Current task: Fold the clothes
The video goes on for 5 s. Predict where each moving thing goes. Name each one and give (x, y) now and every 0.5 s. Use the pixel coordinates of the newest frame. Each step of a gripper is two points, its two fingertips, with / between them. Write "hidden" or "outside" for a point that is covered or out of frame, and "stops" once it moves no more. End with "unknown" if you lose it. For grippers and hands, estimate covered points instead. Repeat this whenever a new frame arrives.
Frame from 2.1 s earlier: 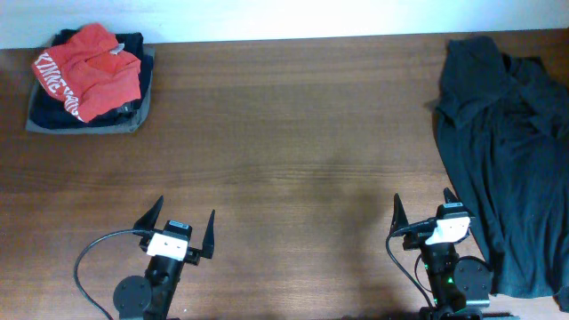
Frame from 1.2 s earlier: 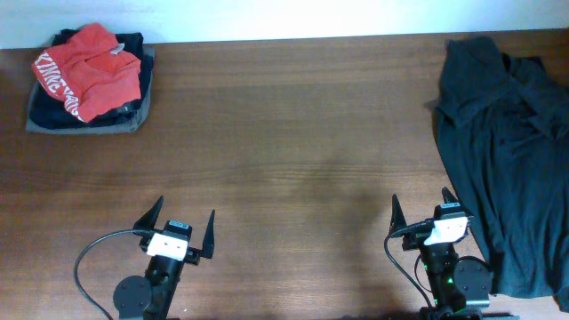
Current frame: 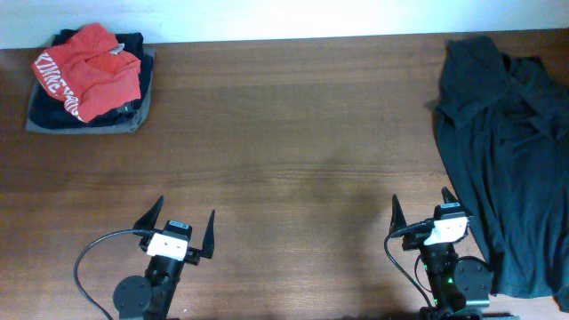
robot's right gripper: (395, 195)/(443, 189) (384, 199)/(429, 188) (378, 208)/(424, 180) (428, 111)/(491, 98) (431, 70)/(479, 65) (479, 105)/(519, 120) (462, 99)/(492, 119) (450, 101)/(478, 121) (447, 105)/(473, 124) (440, 106)/(460, 119) (445, 111)/(455, 117)

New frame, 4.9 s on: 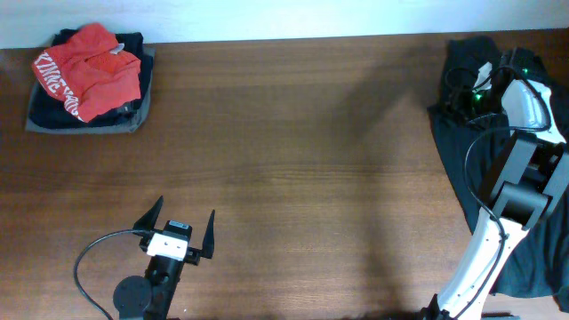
dark green shirt: (511, 164) (511, 164) (505, 166) (478, 162) (417, 166) (394, 169) stops
black garment with white logo: (544, 169) (544, 169) (543, 169) (526, 167) (475, 163) (460, 161) stops
robot's right gripper: (441, 108)/(457, 118) (444, 111)/(446, 112) (420, 85)/(420, 86) (352, 75)/(352, 75) (253, 102)/(253, 102) (231, 112)/(250, 109) (374, 67)/(407, 82) (483, 120)/(512, 153) (556, 157)/outside (561, 205)/outside (522, 241)/(538, 286)

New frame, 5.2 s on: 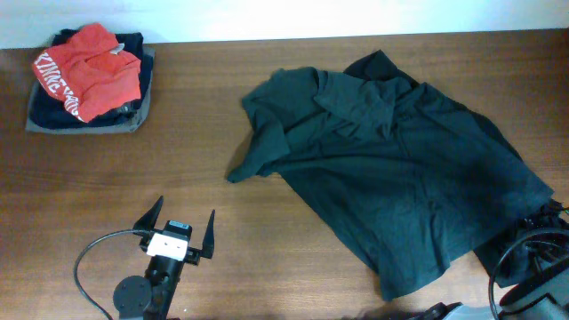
dark green shirt: (391, 169) (391, 169) (391, 169) (406, 181) (422, 189) (424, 190) (423, 190) (412, 181) (400, 172) (382, 175) (366, 191)
black garment with white logo: (459, 161) (459, 161) (459, 161) (472, 170) (483, 178) stops
robot's right gripper: (521, 241)/(536, 285) (523, 238)/(536, 281) (526, 245)/(530, 259) (562, 262)/(562, 263) outside (523, 125)/(548, 163) (403, 111)/(436, 131) (412, 131)/(414, 131) (379, 98)/(379, 98) (265, 65)/(266, 65) (321, 63)/(349, 73)

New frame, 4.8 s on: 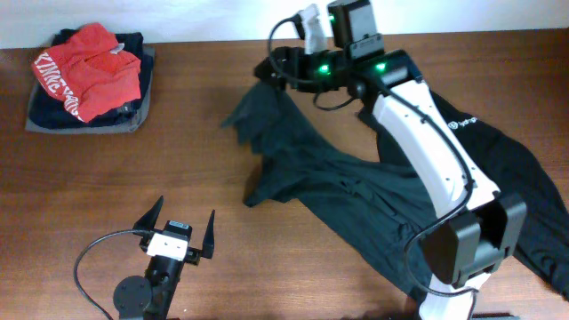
black garment with white logo: (483, 178) (483, 178) (483, 178) (483, 178) (483, 178) (490, 177) (506, 181) (522, 185) (535, 188) stops
robot's right gripper: (263, 67)/(288, 72) (409, 85)/(410, 86) (395, 120)/(395, 120) (395, 129)/(396, 129) (397, 131)/(397, 131) (429, 122)/(429, 122) (495, 133)/(495, 134) (542, 141)/(543, 141) (567, 121)/outside (550, 169)/(550, 169) (539, 186)/(539, 186)

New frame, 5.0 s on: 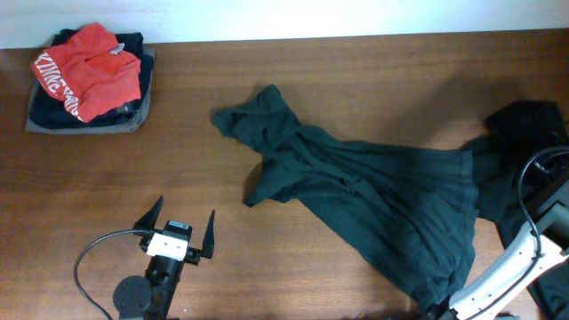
dark green shirt: (372, 188) (372, 188) (373, 186) (374, 184) (374, 184) (374, 184) (374, 184) (374, 184) (375, 180) (389, 176) (403, 172)
black garment with white logo: (535, 188) (533, 182) (528, 172) (527, 162) (531, 164) (533, 164) stops
robot's right gripper: (539, 186)/(539, 186) (539, 156)/(539, 156) (530, 124)/(531, 124) (533, 109)/(535, 111) (549, 117)/(566, 134) (560, 91)/outside (497, 114)/(530, 140) (464, 152)/(499, 173) (470, 154)/(489, 165) (489, 141)/(493, 143) (517, 110)/(535, 119)

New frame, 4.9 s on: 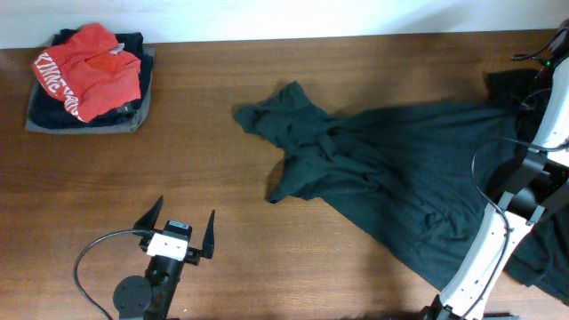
black garment with white logo: (533, 169) (534, 169) (535, 169) (535, 169) (535, 169) (535, 169) (535, 169) (535, 169) (541, 170) (544, 171) (546, 171)
robot's right gripper: (519, 111)/(531, 117) (524, 116)/(545, 126) (501, 130)/(526, 143) (533, 151)/(537, 153) (545, 157)/(551, 161) (523, 133)/(531, 138) (513, 129)/(539, 145) (524, 143)/(524, 143) outside (556, 143)/outside (546, 130)/outside

